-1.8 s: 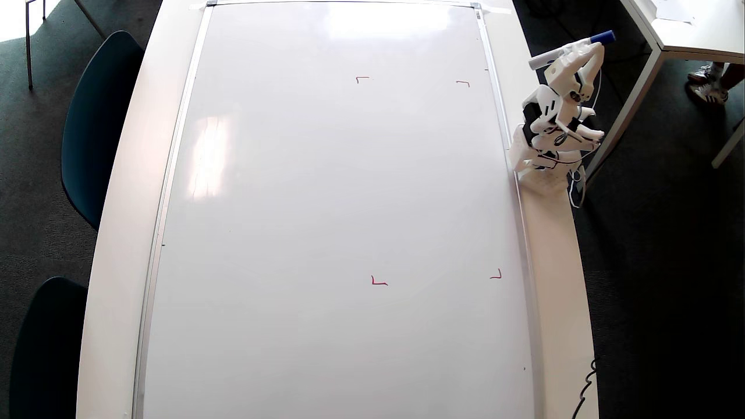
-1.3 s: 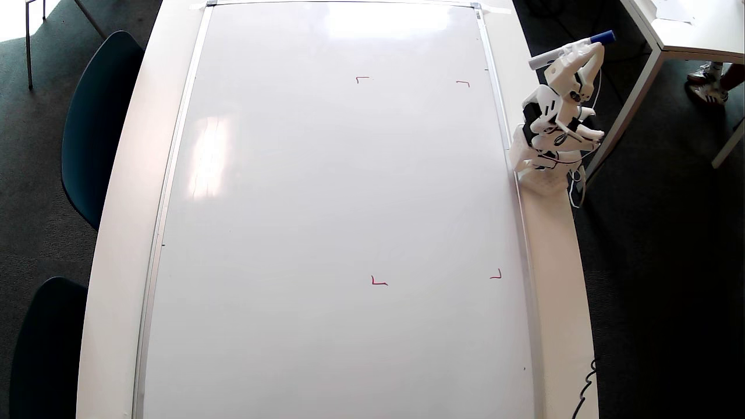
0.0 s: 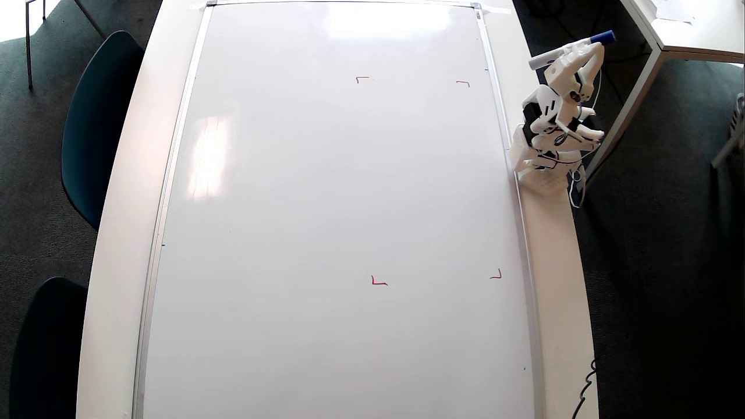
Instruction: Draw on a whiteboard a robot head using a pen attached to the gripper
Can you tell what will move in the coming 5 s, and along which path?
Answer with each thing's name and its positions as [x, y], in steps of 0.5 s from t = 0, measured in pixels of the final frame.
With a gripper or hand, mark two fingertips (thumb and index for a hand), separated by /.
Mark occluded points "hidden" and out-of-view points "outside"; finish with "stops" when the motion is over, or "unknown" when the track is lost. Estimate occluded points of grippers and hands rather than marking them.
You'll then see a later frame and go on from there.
blue marker cap: [603, 38] [603, 38] [603, 38] [608, 36] [627, 28] hidden hidden hidden hidden hidden hidden
hand on the left: outside outside [686, 42]/[678, 35] [613, 38]/[605, 28] [631, 30]/[625, 20] outside outside outside outside outside outside

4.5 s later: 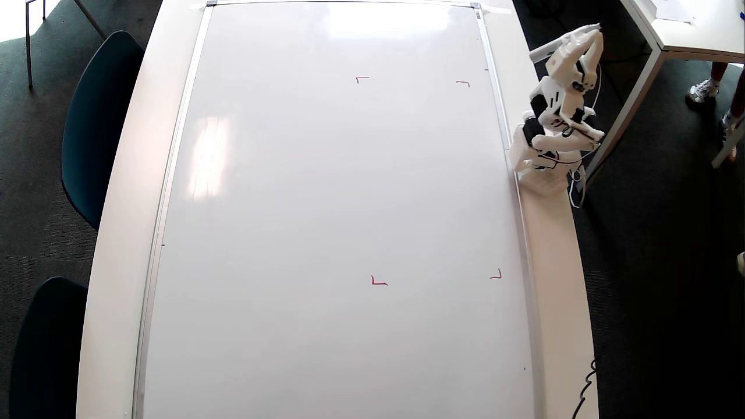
white marker pen: [563, 41] hidden hidden [457, 101] [433, 151] [410, 184] [400, 202] [395, 214] [403, 217] [424, 211] [451, 203]
white robot gripper: [600, 31]/[590, 31] outside outside [449, 132]/[447, 123] [431, 194]/[426, 186] [415, 223]/[409, 216] [405, 241]/[399, 233] [399, 252]/[394, 244] [409, 254]/[402, 247] [431, 246]/[426, 239] [460, 234]/[455, 228]

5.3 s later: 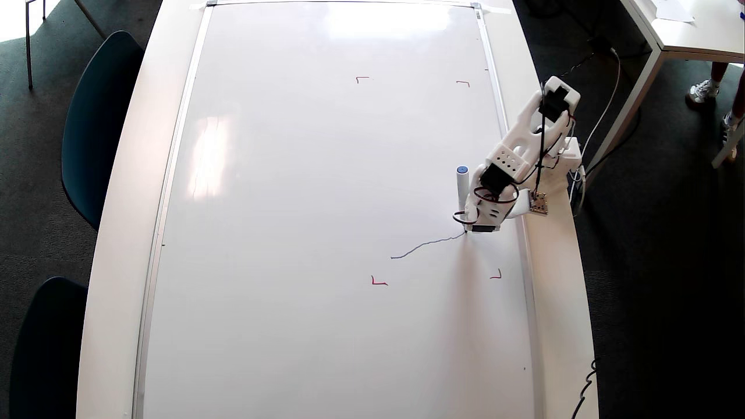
white marker pen: [464, 199] [467, 192] [464, 173] [463, 148] [463, 126] [464, 108] [457, 100] [436, 101] [415, 111] [393, 121] [384, 139]
white robot gripper: [474, 229]/[468, 223] [476, 223]/[470, 217] [473, 205]/[467, 199] [472, 181]/[466, 174] [469, 159]/[464, 152] [469, 140]/[463, 134] [461, 133]/[455, 126] [438, 134]/[432, 127] [416, 144]/[411, 137] [395, 154]/[389, 147] [386, 173]/[380, 166]

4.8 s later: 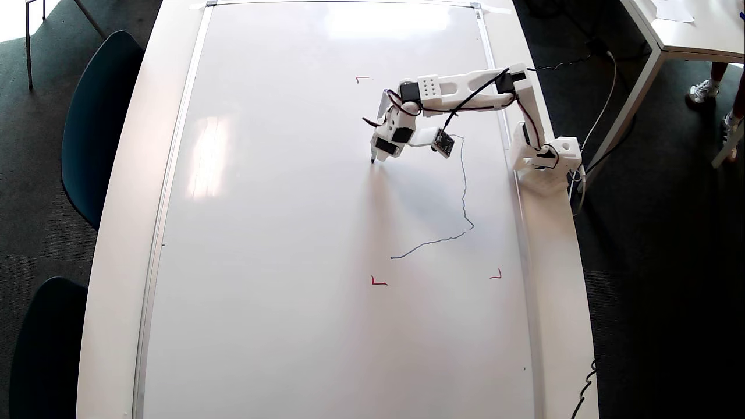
white marker pen: [381, 127] [389, 156] [397, 185] [405, 194] [415, 172] [420, 163] [418, 176] [416, 189] [414, 193] [411, 183] [412, 173]
white robot gripper: [382, 161]/[376, 154] [392, 191]/[386, 184] [402, 221]/[396, 214] [410, 231]/[405, 223] [418, 210]/[412, 201] [422, 201]/[416, 194] [422, 214]/[416, 206] [422, 226]/[415, 218] [420, 229]/[413, 222] [416, 219]/[410, 212] [418, 210]/[411, 203]

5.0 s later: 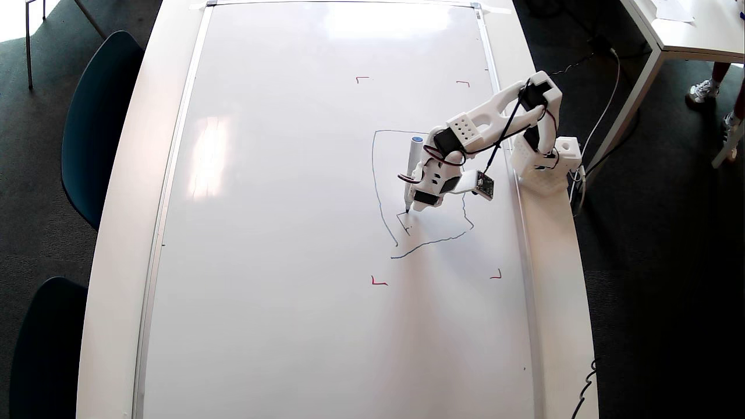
white marker pen: [412, 173] [422, 177] [430, 179] [424, 180] [418, 180] [416, 166] [415, 149] [413, 144] [411, 138] [418, 132] [433, 133]
white robot gripper: [418, 210]/[411, 203] [430, 212]/[423, 204] [437, 214]/[431, 206] [430, 216]/[424, 208] [423, 217]/[417, 209] [419, 203]/[413, 195] [417, 185]/[411, 177] [415, 180]/[409, 172] [412, 173]/[406, 166] [419, 166]/[413, 159] [436, 168]/[431, 161]

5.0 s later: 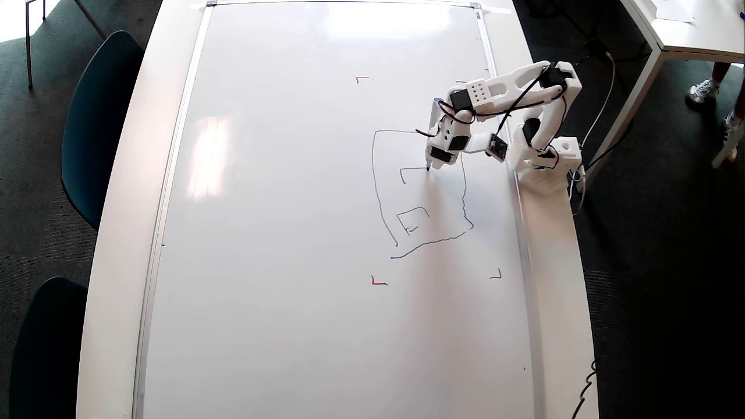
white marker pen: [433, 133] [427, 135] [421, 138] [414, 141] [422, 149] [430, 157] [435, 162] [435, 162] [434, 156] [441, 152] [447, 151]
white robot gripper: [436, 168]/[431, 161] [430, 170]/[424, 163] [423, 173]/[418, 165] [417, 176]/[411, 168] [425, 184]/[419, 176] [433, 192]/[427, 185] [438, 197]/[432, 190] [439, 197]/[433, 190] [439, 191]/[432, 184] [445, 187]/[438, 180] [452, 186]/[445, 179]

